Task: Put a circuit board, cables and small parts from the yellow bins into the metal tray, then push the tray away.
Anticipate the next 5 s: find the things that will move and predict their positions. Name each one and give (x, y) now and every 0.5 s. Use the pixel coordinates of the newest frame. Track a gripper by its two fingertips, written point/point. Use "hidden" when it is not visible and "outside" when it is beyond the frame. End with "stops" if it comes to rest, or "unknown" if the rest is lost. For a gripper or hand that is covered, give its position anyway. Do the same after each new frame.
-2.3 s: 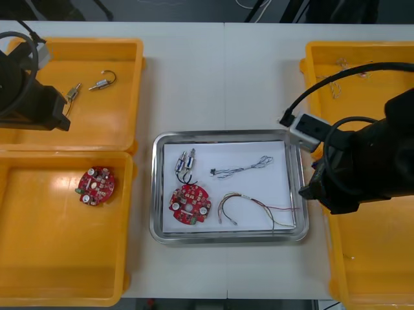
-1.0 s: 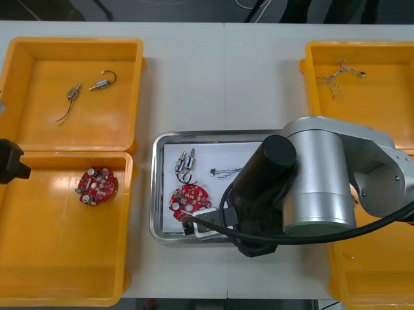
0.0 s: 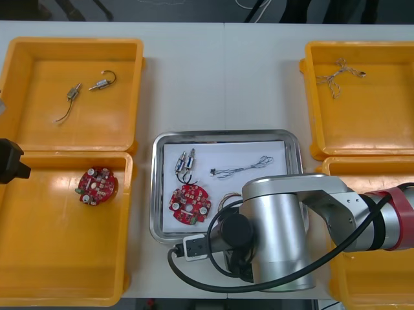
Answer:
metal tray with electronic parts: (228, 187) (228, 187) (228, 187) (228, 185) (227, 183) (226, 178) (225, 174) (224, 159) (224, 145) (221, 132) (219, 119)
right gripper: (235, 250)/(235, 244) (230, 249)/(230, 243) (229, 246)/(229, 240) (228, 244)/(228, 238) (228, 242)/(228, 236) (227, 237)/(227, 231) (226, 232)/(226, 227) (223, 217)/(223, 211) (219, 201)/(219, 195) (218, 186)/(218, 180) (218, 171)/(219, 166)

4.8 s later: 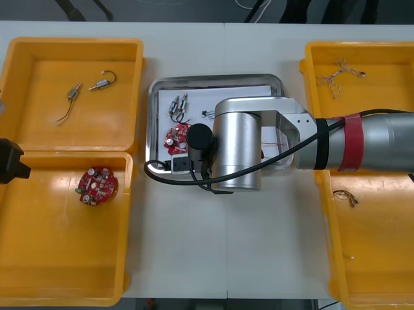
metal tray with electronic parts: (218, 124) (219, 112) (221, 99) (223, 87) (225, 76) (223, 71) (222, 67) stops
right gripper: (218, 177)/(218, 171) (219, 163)/(219, 157) (220, 149)/(221, 143) (223, 135)/(223, 129) (222, 123)/(223, 117) (222, 118)/(223, 112) (222, 113)/(223, 107) (223, 118)/(224, 112) (224, 131)/(225, 125) (241, 157)/(242, 150) (299, 175)/(293, 166)

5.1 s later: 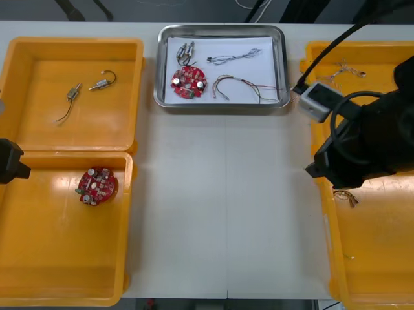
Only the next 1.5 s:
right gripper: (312, 178)/(305, 169) (386, 171)/(383, 161) outside outside

